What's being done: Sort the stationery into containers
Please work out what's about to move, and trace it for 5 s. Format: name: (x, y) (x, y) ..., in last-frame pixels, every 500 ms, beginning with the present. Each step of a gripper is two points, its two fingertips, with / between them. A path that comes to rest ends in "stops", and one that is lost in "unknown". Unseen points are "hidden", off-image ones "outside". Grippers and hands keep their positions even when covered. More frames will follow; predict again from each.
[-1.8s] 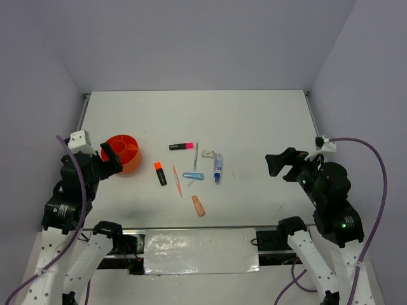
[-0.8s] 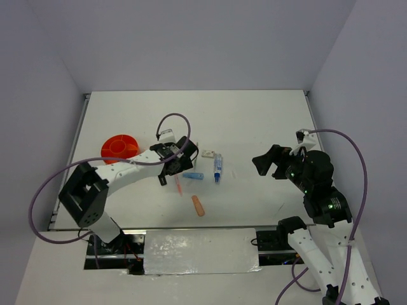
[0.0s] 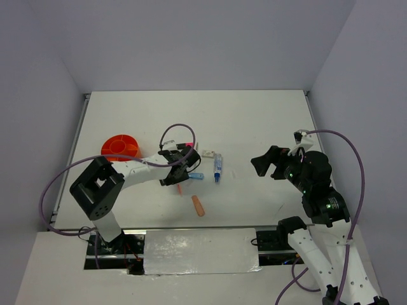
thin orange pen: (177, 181) (177, 181) (172, 172) (153, 161) (139, 169) (139, 172) (139, 172) (158, 172) (183, 174) (192, 175) (191, 176)
clear pinkish pen cap: (233, 174) (233, 174) hidden hidden hidden hidden (233, 175) (227, 160) (212, 155) (205, 152) (199, 148)
robot's left gripper: (171, 181)/(181, 178) (175, 182)/(177, 181) (172, 181)/(172, 181) (153, 156)/(153, 156) (138, 171)/(138, 171) (141, 173)/(141, 173) (140, 173)/(140, 173) (148, 173)/(148, 173) (190, 179)/(190, 179) stops
robot's right gripper: (252, 159)/(271, 160) (251, 160)/(271, 160) (247, 160)/(265, 161) (229, 171)/(246, 171) (230, 175)/(242, 174) (230, 175)/(239, 173) (234, 174)/(235, 174) (230, 166)/(231, 166) (217, 150)/(218, 150) (205, 150)/(205, 150) (198, 144)/(198, 144)

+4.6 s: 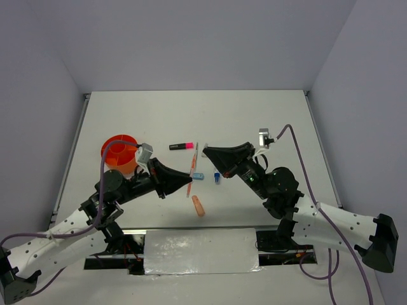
clear pinkish pen cap: (204, 150) (197, 147) (195, 148) (194, 148) (191, 149) (189, 153) (190, 151) (191, 149) (189, 149) (191, 153) hidden
robot's left gripper: (191, 177)/(191, 177) (191, 178)/(191, 178) (190, 178)/(190, 178) (189, 179)/(189, 179) (188, 177)/(188, 177) (187, 175)/(187, 175) (186, 169)/(186, 169) (189, 170)/(189, 170) (191, 168)/(192, 170) (193, 171)/(194, 173) (193, 173)/(194, 175)
robot's right gripper: (205, 147)/(205, 147) (197, 145)/(197, 144) (194, 146)/(195, 146) (195, 146)/(195, 145) (192, 147)/(192, 147) (189, 151)/(189, 151) (185, 160)/(190, 154) (186, 159)/(187, 159) (184, 161)/(184, 161) (183, 164)/(188, 155) (185, 149)/(189, 143)

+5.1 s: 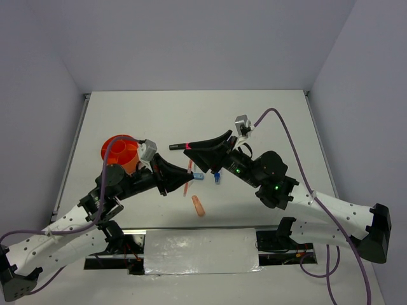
thin orange pen: (188, 174) (188, 175) (188, 176) (186, 177) (184, 179) (179, 184) (179, 184) (184, 182) (188, 175) (190, 172) (192, 171)
clear pinkish pen cap: hidden (191, 154) (191, 156) (191, 157) (190, 159) (185, 164) (183, 165) hidden (194, 156) stops
robot's left gripper: (193, 173)/(193, 175) (192, 174)/(193, 175) (192, 175)/(193, 176) (189, 175)/(190, 176) (188, 177)/(189, 178) (183, 182)/(184, 184) (182, 184)/(183, 186) (187, 182)/(188, 183) (192, 175)/(193, 177) (193, 173)/(194, 175) (195, 172)/(196, 174)
robot's right gripper: (185, 149)/(189, 143) (188, 145)/(189, 144) (188, 147)/(188, 147) (187, 148)/(187, 148) (186, 152)/(186, 152) (182, 159)/(182, 159) (177, 161)/(177, 161) (181, 162)/(185, 158) (185, 165)/(193, 156) stops

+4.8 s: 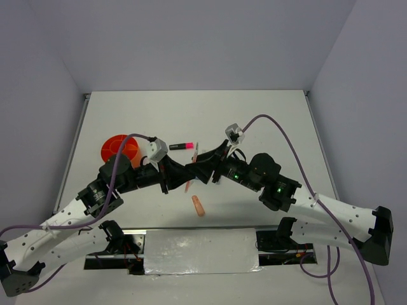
thin orange pen: (191, 172) (192, 171) (193, 171) (193, 171) (191, 172) (186, 174) (183, 175) (187, 176) (191, 177) (174, 160) (133, 128)
clear pinkish pen cap: (196, 154) (197, 154) (198, 153) hidden hidden hidden (189, 156) (193, 158) (196, 160) (179, 145) (138, 116)
robot's left gripper: (195, 173)/(195, 175) (196, 172)/(196, 174) (196, 172)/(196, 174) (196, 173)/(197, 175) (195, 174)/(195, 176) (190, 172)/(191, 174) (184, 176)/(185, 177) (191, 174)/(192, 176) (195, 179)/(195, 180) (144, 162)/(166, 165) (77, 173)/(99, 160)
robot's right gripper: (186, 164)/(193, 157) (186, 160)/(194, 151) (187, 158)/(194, 150) (191, 153)/(193, 150) (191, 154)/(191, 153) (185, 154)/(186, 154) (179, 157)/(180, 156) (184, 169)/(187, 165) (187, 172)/(188, 171) (187, 152)/(189, 151) (131, 119)/(132, 118)

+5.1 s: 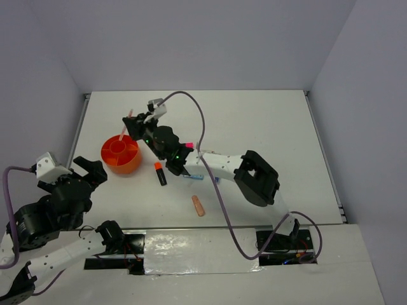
thin orange pen: (126, 125) hidden hidden (119, 151) hidden hidden hidden hidden hidden hidden hidden
thin grey-green pen: (196, 157) (196, 157) (196, 157) (196, 157) (196, 157) (196, 157) (196, 157) (194, 156) (189, 158) (157, 160) (138, 165)
clear pinkish pen cap: (130, 113) hidden hidden (117, 151) hidden hidden hidden hidden hidden hidden hidden
robot's left gripper: (78, 174)/(100, 161) (84, 173)/(106, 161) (88, 171)/(110, 161) (152, 161)/(174, 163) (190, 150)/(208, 154) (185, 157)/(200, 160) (186, 157)/(198, 159) (193, 158)/(194, 158) (191, 158)/(192, 158) (157, 136)/(159, 136) (132, 170)/(134, 171)
robot's right gripper: (125, 118)/(126, 117) (118, 134)/(120, 133) (112, 142)/(131, 132) (193, 122)/(216, 122) (253, 156)/(272, 157) (249, 162)/(269, 162) (246, 164)/(266, 162) (246, 165)/(265, 163) (244, 166)/(263, 163) (214, 173)/(233, 174) (180, 173)/(198, 176)

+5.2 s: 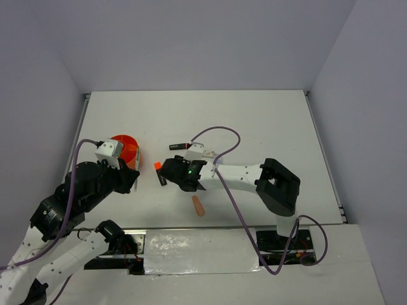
thin grey-green pen: (137, 169) (144, 172) (144, 172) (143, 172) (145, 173) (161, 175) (177, 178) (181, 181) stops
clear greyish pen cap: hidden hidden hidden hidden hidden (203, 150) (200, 141) (187, 144) (183, 147) (182, 151) (182, 154)
robot's left gripper: (137, 171)/(139, 171) (145, 174)/(146, 175) (145, 174)/(146, 174) (144, 174)/(145, 174) (145, 175)/(146, 175) (161, 177)/(162, 178) (181, 182)/(182, 183) stops
robot's right gripper: (178, 174)/(194, 177) (185, 179)/(197, 182) (187, 181)/(196, 183) (192, 182)/(195, 183) (198, 185)/(198, 185) (201, 158)/(201, 158) (206, 134)/(206, 134) (188, 142)/(188, 142) (185, 143)/(185, 143) (183, 148)/(183, 148) (184, 150)/(184, 150)

